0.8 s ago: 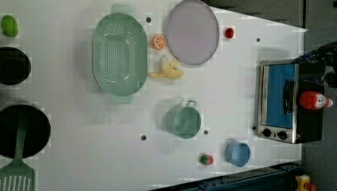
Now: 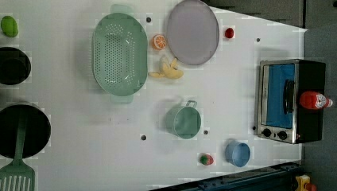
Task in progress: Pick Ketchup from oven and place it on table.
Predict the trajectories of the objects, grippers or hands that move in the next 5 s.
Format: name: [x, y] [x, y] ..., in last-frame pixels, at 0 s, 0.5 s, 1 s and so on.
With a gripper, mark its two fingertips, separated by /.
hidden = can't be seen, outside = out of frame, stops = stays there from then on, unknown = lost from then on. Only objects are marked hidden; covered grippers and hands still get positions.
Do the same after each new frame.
red ketchup bottle: [315, 100] [315, 100] [315, 100] [317, 101] [324, 100] [335, 97] hidden hidden [241, 85] [232, 85] [224, 85]
black robot gripper: outside outside outside outside [319, 93]/[319, 110] outside outside outside [226, 89]/[242, 102] [238, 74]/[252, 91] [250, 59]/[263, 79]

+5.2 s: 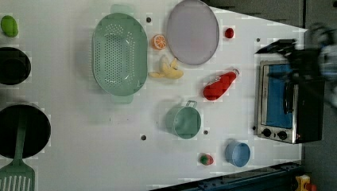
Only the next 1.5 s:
black robot gripper: [255, 53]/[267, 75] [318, 49]/[326, 76] [301, 61]/[314, 86] [305, 62]/[318, 89]

